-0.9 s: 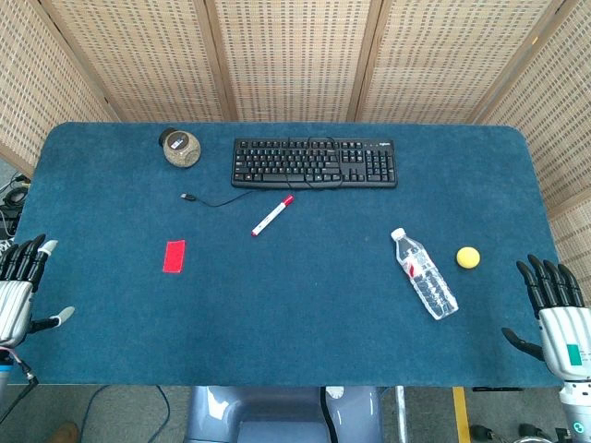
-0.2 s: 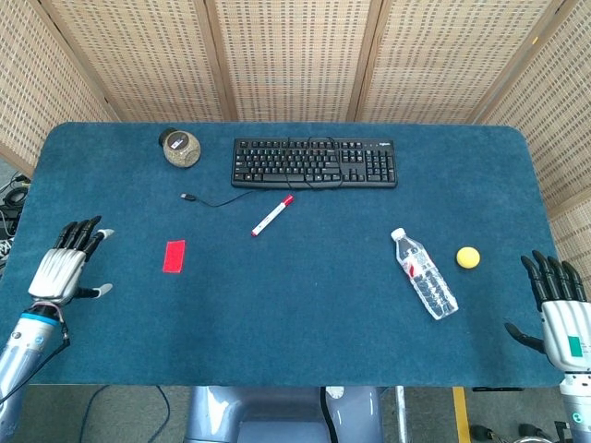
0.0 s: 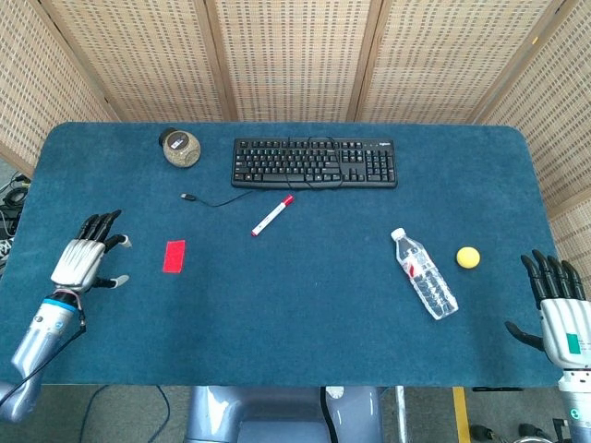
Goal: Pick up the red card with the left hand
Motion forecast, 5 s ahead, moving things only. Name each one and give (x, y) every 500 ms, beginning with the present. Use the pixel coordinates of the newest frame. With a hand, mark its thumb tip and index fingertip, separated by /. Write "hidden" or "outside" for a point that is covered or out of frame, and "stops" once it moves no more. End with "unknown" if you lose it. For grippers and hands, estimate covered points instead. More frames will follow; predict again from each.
left robot hand: (127, 277)/(129, 246) (151, 275)/(154, 244) (166, 274)/(169, 246) (168, 275)/(172, 246) (176, 263)/(173, 234) (165, 267)/(167, 240) (168, 273)/(169, 250) (172, 275)/(173, 251) (173, 275)/(174, 252) (173, 272)/(174, 250) (175, 269)/(175, 254)

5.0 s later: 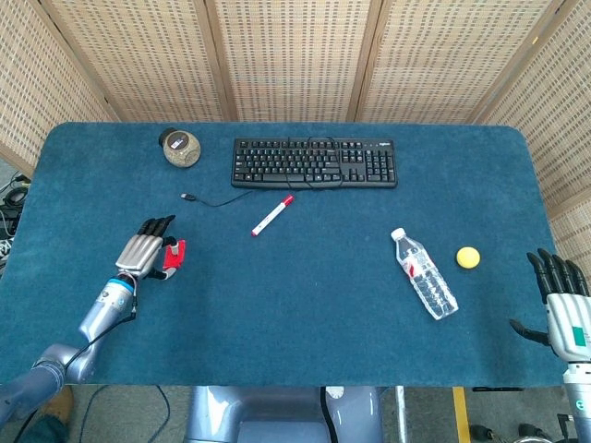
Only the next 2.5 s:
red card: (174, 255) (174, 255) (173, 252) (171, 246) (172, 228) (175, 206)
left robot hand: (175, 269)/(175, 254) (175, 269)/(175, 257) (170, 258)/(172, 253) (168, 248)/(169, 242) (165, 227)/(168, 222) (164, 204)/(167, 200)

